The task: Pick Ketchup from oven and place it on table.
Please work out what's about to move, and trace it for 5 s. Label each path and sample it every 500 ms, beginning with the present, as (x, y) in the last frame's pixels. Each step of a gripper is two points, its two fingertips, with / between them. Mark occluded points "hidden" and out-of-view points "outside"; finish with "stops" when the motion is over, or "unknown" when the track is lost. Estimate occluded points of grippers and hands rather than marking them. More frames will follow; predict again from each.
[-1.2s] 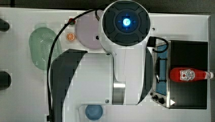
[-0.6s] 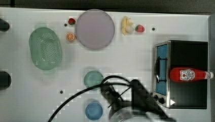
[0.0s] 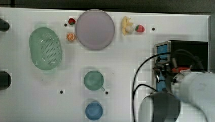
red ketchup bottle: (190, 74) (190, 74) (190, 75) (193, 77) (191, 72) (159, 63) (128, 59) (121, 71) (122, 72) (119, 70) (117, 69)
gripper: (166, 91)/(158, 71) (190, 85)/(187, 66) (189, 86)/(187, 68) (190, 87)/(189, 71) (187, 77)/(187, 66) (167, 70)/(164, 58) (118, 67)/(112, 55) (117, 81)/(114, 72) (116, 80)/(114, 71) (113, 75)/(109, 64) (123, 70)/(119, 55)

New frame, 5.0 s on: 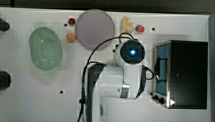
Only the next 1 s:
gripper: (123, 70)/(119, 54) (123, 67)/(117, 44) (119, 69)/(112, 45)

